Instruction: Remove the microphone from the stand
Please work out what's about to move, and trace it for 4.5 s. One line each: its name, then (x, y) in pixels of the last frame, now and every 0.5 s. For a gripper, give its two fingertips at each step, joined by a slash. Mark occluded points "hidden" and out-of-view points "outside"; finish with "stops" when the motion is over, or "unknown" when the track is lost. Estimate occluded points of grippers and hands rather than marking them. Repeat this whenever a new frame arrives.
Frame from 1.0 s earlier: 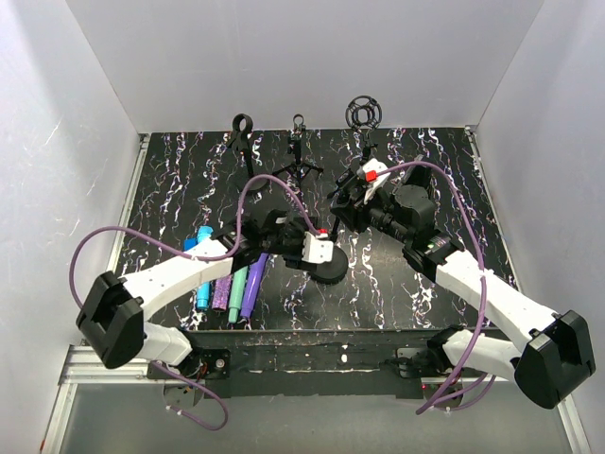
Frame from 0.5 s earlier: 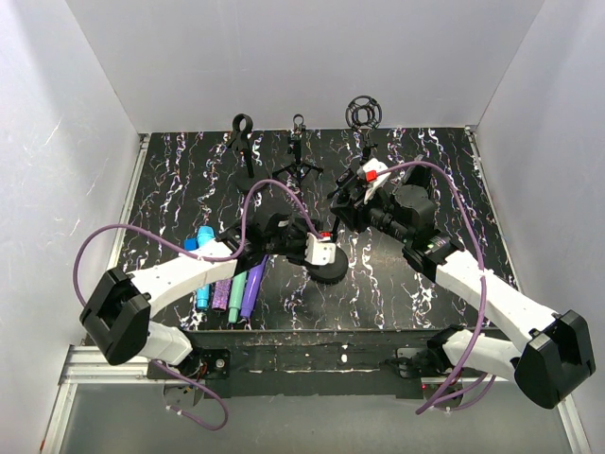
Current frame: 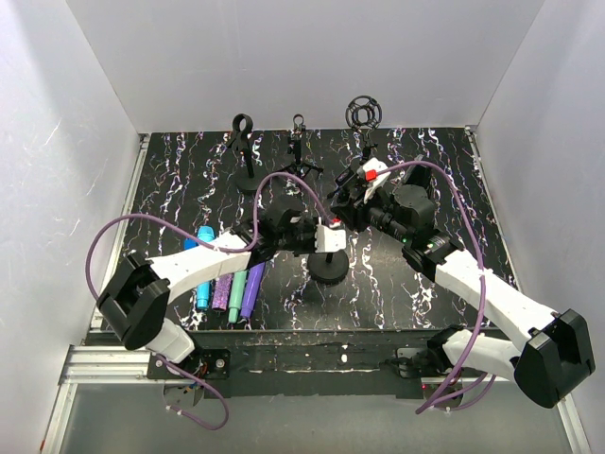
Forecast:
black round-base microphone stand: (332, 248) (329, 243) (329, 238) (331, 236) (332, 236) (332, 236) (332, 236) (330, 230) (331, 216) (335, 200)
robot's left gripper: (323, 239)/(324, 244) (323, 238)/(324, 239) (322, 223)/(331, 229) (305, 202)/(316, 216) (290, 192)/(301, 207) (296, 193)/(306, 207) (320, 207)/(330, 224) (338, 213)/(342, 220) (346, 185)/(351, 192) (331, 153)/(351, 178)
robot's right gripper: (334, 206)/(340, 201) (336, 207)/(343, 202) (336, 205)/(342, 200) (331, 204)/(337, 198) (325, 211)/(339, 196) (341, 224)/(362, 202) (353, 226)/(374, 205) (359, 225)/(380, 204) (368, 227)/(392, 211) (399, 197)/(437, 190)

